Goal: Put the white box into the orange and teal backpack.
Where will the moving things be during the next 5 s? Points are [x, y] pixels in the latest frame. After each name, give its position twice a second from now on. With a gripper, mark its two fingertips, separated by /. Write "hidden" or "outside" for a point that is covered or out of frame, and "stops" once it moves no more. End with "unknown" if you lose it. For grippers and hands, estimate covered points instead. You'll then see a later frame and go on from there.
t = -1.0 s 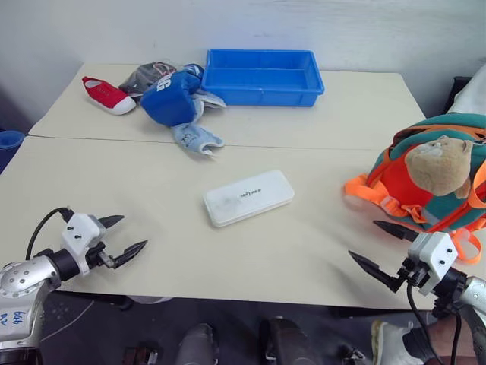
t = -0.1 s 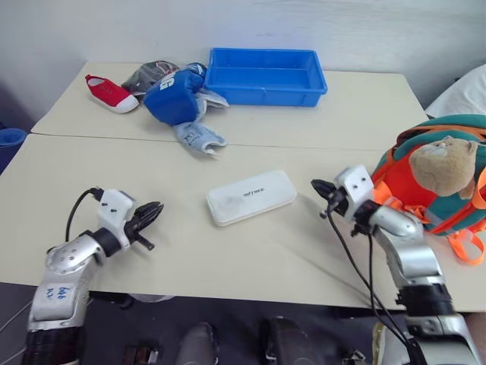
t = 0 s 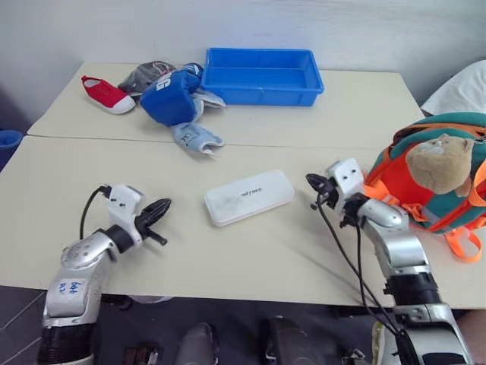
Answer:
white box: [249, 198] [249, 208] [250, 219] [253, 235] [256, 239] [256, 239] [256, 239] [251, 233] [243, 216] [246, 210] [249, 206]
left gripper: [171, 201]/[169, 199] [183, 210]/[181, 208] [194, 219]/[193, 217] [200, 232]/[199, 230] [189, 240]/[186, 240] [218, 233]/[207, 237] [222, 230]/[211, 236] [241, 230]/[231, 235] [230, 219]/[225, 224] [229, 220]/[224, 219] [231, 216]/[225, 215]
right gripper: [306, 176]/[308, 174] [303, 195]/[305, 193] [299, 214]/[301, 211] [304, 240]/[306, 237] [320, 252]/[322, 249] [312, 257]/[314, 255] [306, 245]/[308, 243] [299, 236]/[301, 233] [321, 243]/[323, 240] [416, 277]/[419, 280] [452, 229]/[456, 231]

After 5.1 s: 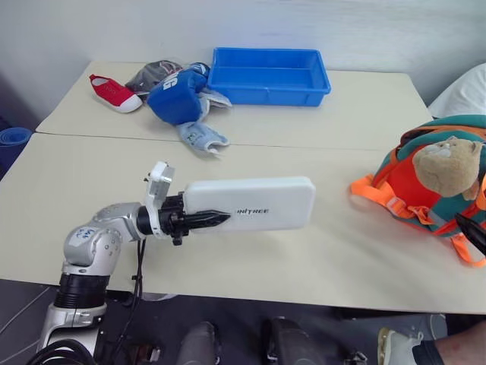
white box: [249, 205] [233, 197] [199, 177] [194, 164] [247, 166] [290, 173] hidden hidden hidden hidden hidden
orange and teal backpack: [436, 175] [425, 175] [369, 190] [337, 201] [345, 202] [350, 198] [349, 189] stops
beige plush zipper charm: [440, 165] [386, 140] [319, 170] [295, 199] [308, 206] [315, 203] [311, 189] [306, 181] [302, 177] [260, 150] [240, 165]
left gripper: [231, 215]/[226, 214] [217, 208]/[213, 206] [188, 188]/[183, 187] [182, 178]/[177, 177] [232, 181]/[228, 176] [296, 186]/[298, 166] [291, 188]/[298, 152] [263, 194]/[269, 152] [278, 184]/[282, 143] [246, 152]/[247, 134] [234, 165]/[233, 157]
right gripper: [455, 215]/[459, 216] [377, 197]/[395, 194] [327, 223]/[348, 216] [320, 246]/[340, 236] [328, 245]/[346, 235] [328, 243]/[346, 233] [321, 230]/[340, 222] [314, 223]/[334, 216] [320, 225]/[340, 218] [339, 225]/[357, 220] [359, 218]/[376, 215]

